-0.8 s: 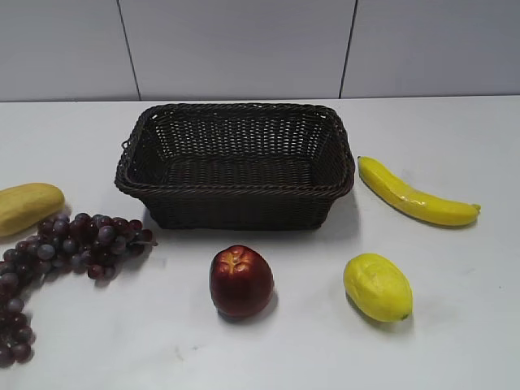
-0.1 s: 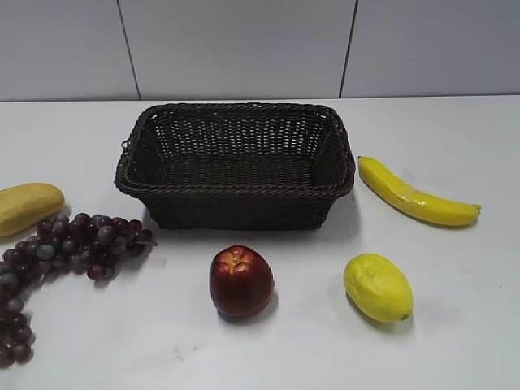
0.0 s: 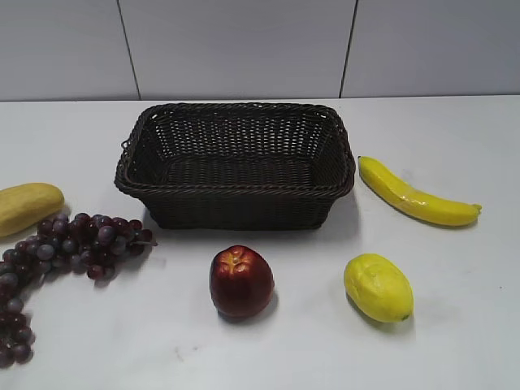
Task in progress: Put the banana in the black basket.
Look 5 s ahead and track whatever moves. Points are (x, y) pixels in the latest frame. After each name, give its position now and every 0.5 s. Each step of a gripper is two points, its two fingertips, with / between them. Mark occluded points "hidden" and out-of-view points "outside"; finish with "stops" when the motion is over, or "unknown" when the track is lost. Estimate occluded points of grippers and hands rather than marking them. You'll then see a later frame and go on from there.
yellow banana: (414, 198) (414, 198) (414, 198) (414, 197) (414, 196) (416, 193) (413, 156) (344, 65) (221, 146) (221, 170) (221, 184)
robot's right gripper: outside outside (418, 176)/(436, 148) (395, 209)/(409, 182) (386, 195)/(402, 170) (394, 201)/(409, 181) (398, 161)/(412, 145) (316, 75)/(325, 52) (211, 159)/(216, 139) (209, 184)/(219, 151) (239, 69)/(261, 33)

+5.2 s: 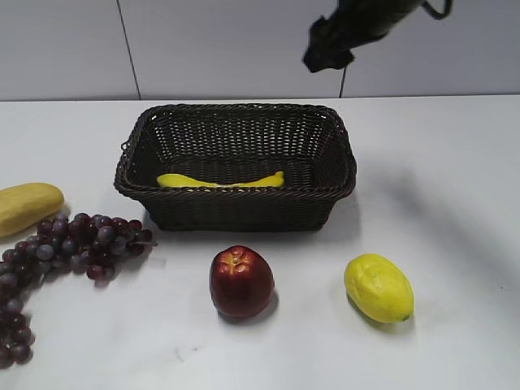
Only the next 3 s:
robot's right gripper: (307, 59)/(338, 38) (426, 79)/(466, 76) (483, 132)/outside outside outside outside outside

